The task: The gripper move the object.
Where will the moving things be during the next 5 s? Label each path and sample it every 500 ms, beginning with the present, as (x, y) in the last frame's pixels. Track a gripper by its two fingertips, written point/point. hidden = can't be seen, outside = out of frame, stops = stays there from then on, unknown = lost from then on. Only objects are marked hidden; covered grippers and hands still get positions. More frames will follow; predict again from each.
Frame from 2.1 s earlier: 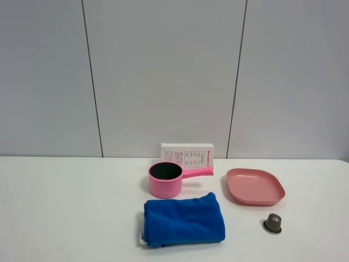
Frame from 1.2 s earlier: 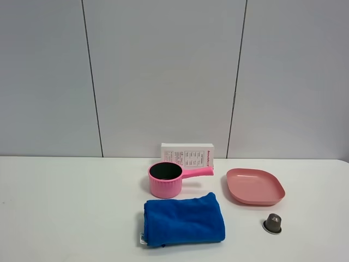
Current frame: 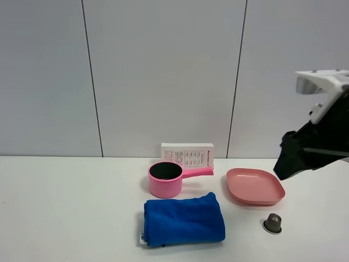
dark metallic coffee capsule: (273, 224) (273, 224) (273, 224) (273, 224) (273, 224) (273, 224) (274, 224) (279, 209) (255, 168) (203, 124) (183, 146)
black robot gripper: (280, 180)/(315, 169) (266, 215)/(306, 208) (267, 227)/(306, 220) (257, 223)/(294, 219) (260, 226)/(290, 223) (265, 226)/(286, 223) (269, 225)/(282, 223) (274, 211)/(288, 208) (250, 169)/(263, 167) (198, 124)/(211, 123) (179, 147)/(189, 144)

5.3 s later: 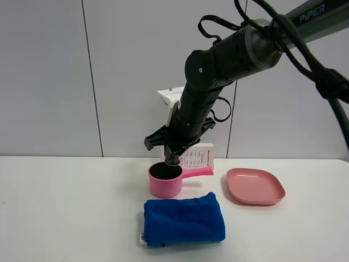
dark metallic coffee capsule: (172, 159) (169, 165) (169, 170) (169, 179) stops
black robot gripper: (167, 159)/(177, 157) (164, 165)/(174, 162) (164, 169)/(174, 167) (162, 164)/(179, 158) (198, 120)/(226, 109) (221, 91)/(256, 77) outside outside outside outside outside

